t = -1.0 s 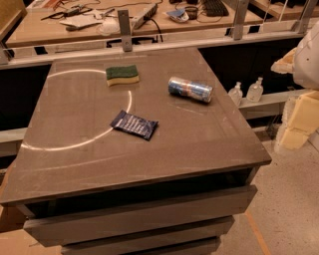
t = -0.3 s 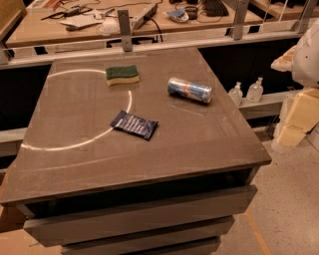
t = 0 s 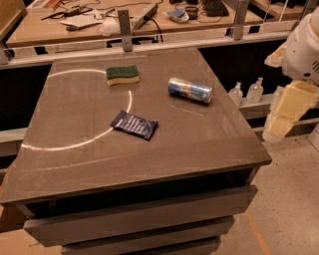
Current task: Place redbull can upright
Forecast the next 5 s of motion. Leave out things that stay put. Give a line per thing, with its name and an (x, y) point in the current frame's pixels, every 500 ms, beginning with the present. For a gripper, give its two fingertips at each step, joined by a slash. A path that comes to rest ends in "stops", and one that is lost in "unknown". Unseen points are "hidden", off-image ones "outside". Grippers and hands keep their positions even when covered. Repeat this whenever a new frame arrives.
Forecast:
blue and silver Red Bull can: (190, 90) (190, 90) (190, 90) (190, 90) (190, 90) (190, 90) (190, 90) (190, 84) (190, 77) (193, 75) (196, 73)
robot gripper with yellow fingers: (269, 138)/(266, 62) (250, 124)/(250, 57) (229, 112)/(236, 53) (205, 105)/(216, 57) (186, 104)/(196, 63) (179, 104)/(186, 70) (174, 104)/(182, 74) (174, 93)/(181, 70) (174, 82)/(180, 66) (179, 75)/(186, 61) (183, 68)/(192, 55)

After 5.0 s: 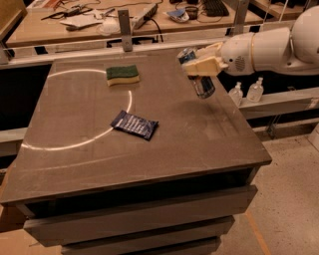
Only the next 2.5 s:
blue and silver Red Bull can: (196, 73) (194, 79) (193, 83) (192, 87) (193, 88) (195, 88)
robot gripper with yellow fingers: (183, 68)/(192, 55) (184, 74)/(194, 62) (184, 78)/(195, 66) (184, 81)/(196, 70) (185, 89)/(200, 69) (187, 100)/(206, 65)

